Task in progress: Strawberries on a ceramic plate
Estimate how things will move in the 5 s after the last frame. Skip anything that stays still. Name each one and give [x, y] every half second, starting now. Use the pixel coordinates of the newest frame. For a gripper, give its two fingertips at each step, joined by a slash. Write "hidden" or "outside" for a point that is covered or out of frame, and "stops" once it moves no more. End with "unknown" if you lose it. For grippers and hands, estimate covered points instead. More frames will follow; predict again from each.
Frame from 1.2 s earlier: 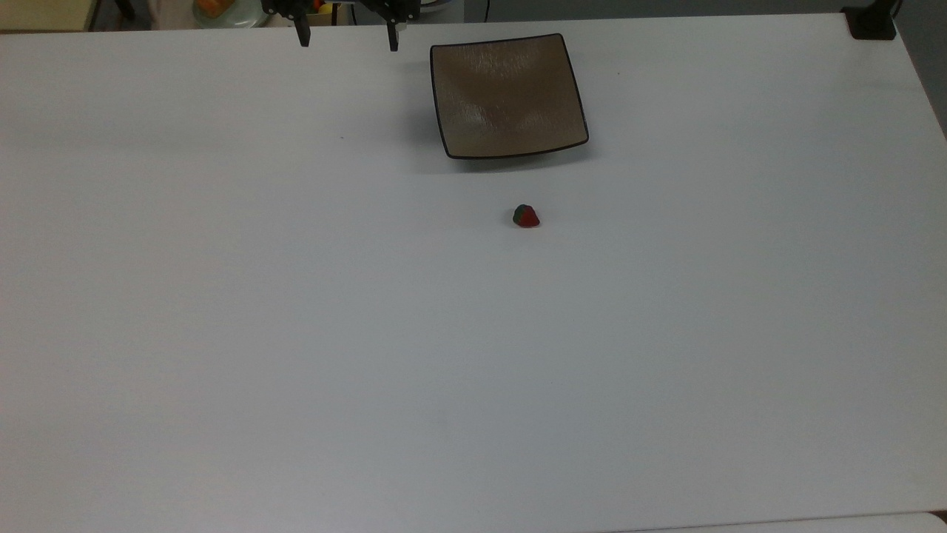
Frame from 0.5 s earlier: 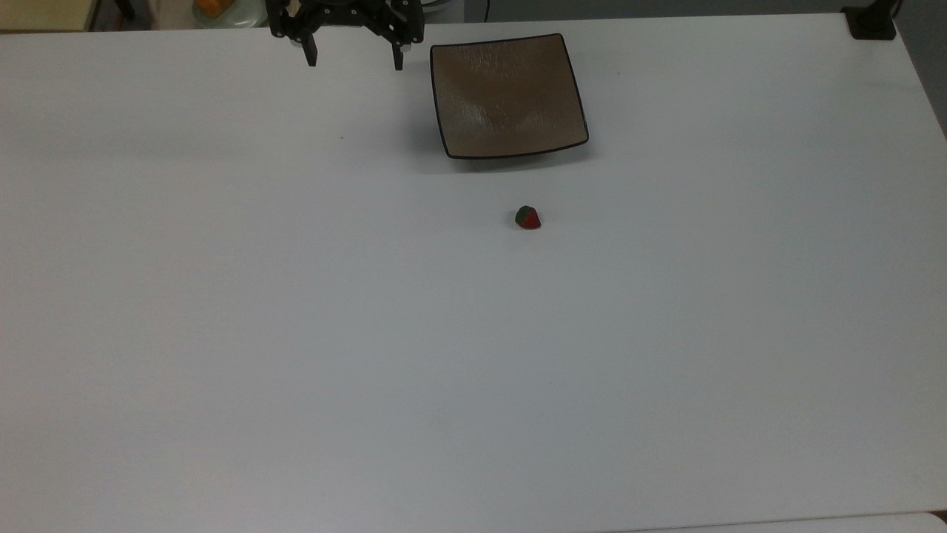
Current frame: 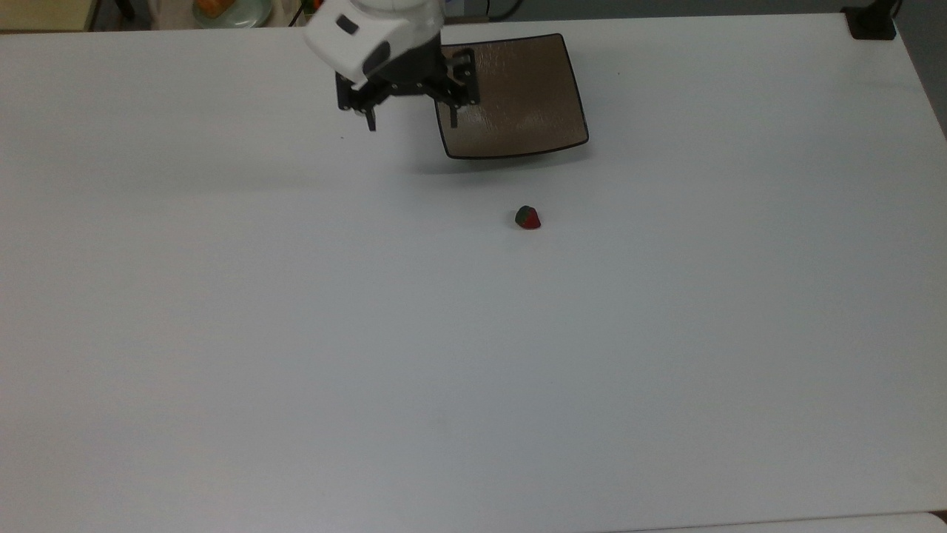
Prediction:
red strawberry: [528, 218] [528, 218] [528, 218] [528, 218] [528, 218] [528, 218] [523, 218] [515, 215] [482, 166] [464, 72] [462, 6]
gripper: [376, 121]/[448, 118] [409, 159]/[478, 152] [439, 193]/[502, 183] [471, 207]/[530, 194] [492, 219]/[552, 209] [502, 221]/[548, 213] [515, 221]/[536, 218] [509, 226]/[531, 223] [472, 175]/[497, 173] [447, 68]/[473, 67] [448, 14]/[473, 13]

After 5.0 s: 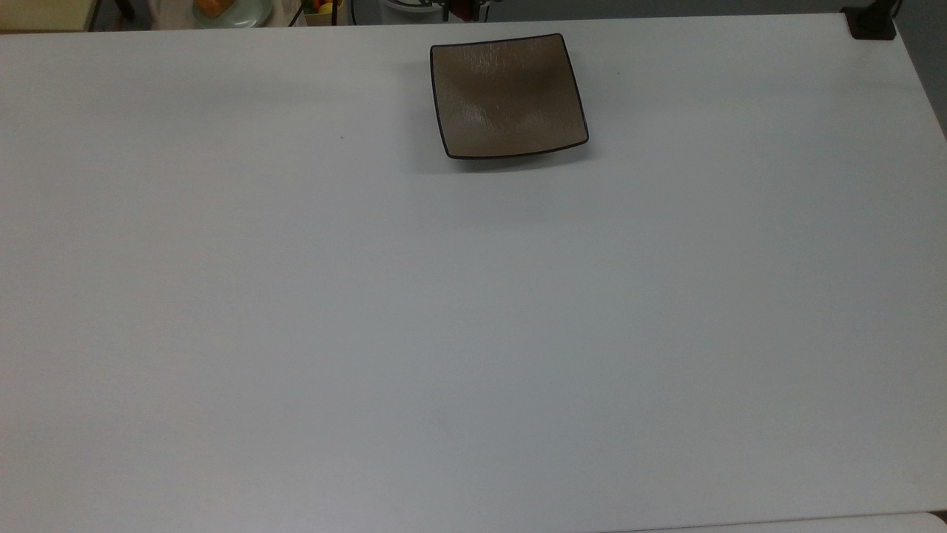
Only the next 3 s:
red strawberry: [462, 4] [475, 28] [498, 78] [510, 102] [516, 108] stops
gripper: [448, 15]/[473, 14] [462, 34]/[485, 32] [491, 84]/[512, 83] [499, 103]/[523, 103] [485, 86]/[544, 85] [456, 60]/[527, 62] [375, 30]/[452, 25]

